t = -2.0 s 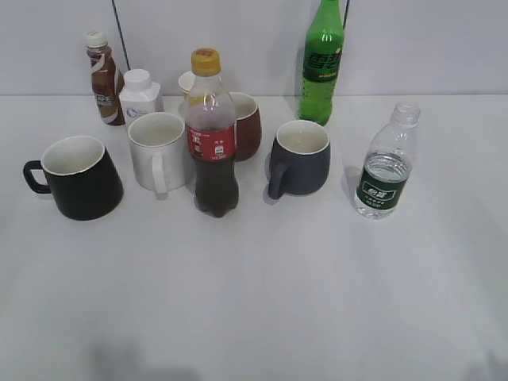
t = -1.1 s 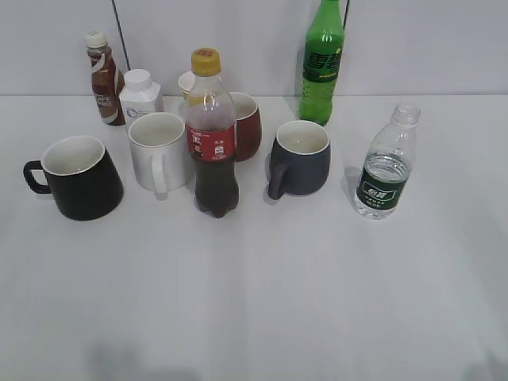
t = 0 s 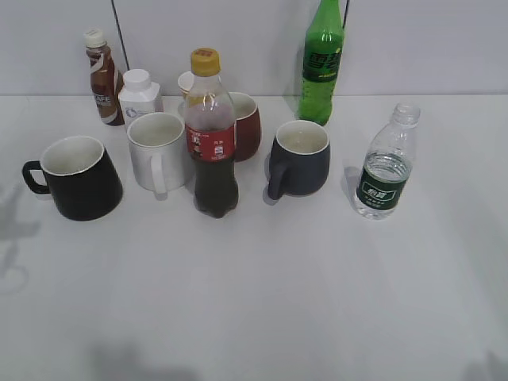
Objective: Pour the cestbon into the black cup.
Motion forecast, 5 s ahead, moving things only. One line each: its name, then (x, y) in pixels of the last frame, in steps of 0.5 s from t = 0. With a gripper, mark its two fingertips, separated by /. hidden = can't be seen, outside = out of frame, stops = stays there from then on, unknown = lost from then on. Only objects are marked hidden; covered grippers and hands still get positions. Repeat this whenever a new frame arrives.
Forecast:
black mug: (79, 177) (80, 176) (80, 176) (80, 175) (82, 172) (74, 171) (48, 156) (58, 156) (64, 158) (116, 187) (173, 186)
clear Cestbon water bottle: (387, 164) (387, 164) (387, 164) (387, 164) (387, 164) (387, 164) (387, 164) (387, 164) (388, 164) (397, 154) (365, 113)
robot's left gripper: outside (10, 186)/(28, 187) (26, 189)/(42, 191) (33, 166)/(48, 169) (45, 155)/(55, 158) (43, 149)/(46, 150) (2, 127)/(6, 129) (15, 125)/(19, 127) (24, 125)/(28, 126) (81, 159)/(84, 161) (132, 149)/(136, 151)
robot's right gripper: outside outside outside outside outside outside outside (417, 179)/(463, 168) (382, 200)/(425, 191) (369, 170)/(400, 163) (351, 148)/(381, 123)

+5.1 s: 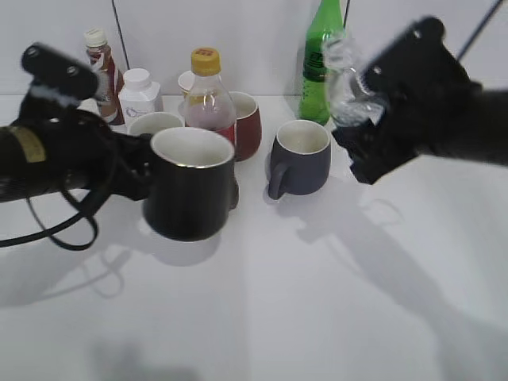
black mug: (187, 183) (240, 185) (246, 188) (252, 192) (258, 195) (259, 198) (253, 183) (181, 135) (84, 116) (70, 144) (80, 178)
clear Cestbon water bottle: (355, 102) (341, 109) (341, 106) (341, 103) (341, 100) (340, 98) (333, 87) (373, 82) (409, 103) (401, 129) (391, 157)
robot's left gripper: (147, 147)/(151, 149) (202, 140)/(205, 142) (203, 137)/(206, 140) (217, 146)/(221, 149) (217, 147)/(220, 150) (219, 151)/(222, 154) (221, 145)/(225, 148) (138, 84)/(142, 86) (4, 80)/(9, 80) (45, 150)/(49, 150) (39, 167)/(42, 167)
robot's right gripper: (342, 135)/(371, 106) (342, 141)/(356, 100) (340, 143)/(341, 97) (346, 114)/(340, 68) (352, 106)/(340, 61) (350, 107)/(341, 62) (325, 124)/(338, 80) (347, 99)/(382, 78) (396, 114)/(432, 105) (377, 141)/(410, 134) (366, 170)/(397, 162)

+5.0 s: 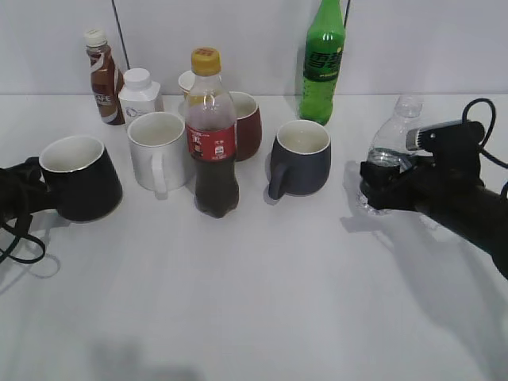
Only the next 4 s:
clear Cestbon water bottle: (392, 156) (384, 163) stops
robot's left gripper: (38, 167)/(41, 167) (40, 167)/(55, 168) (25, 199)/(46, 200) outside outside outside stops
robot's right gripper: (368, 169)/(398, 161) (361, 178)/(390, 168) (360, 174)/(400, 161) (407, 75)/(460, 61) outside outside stops

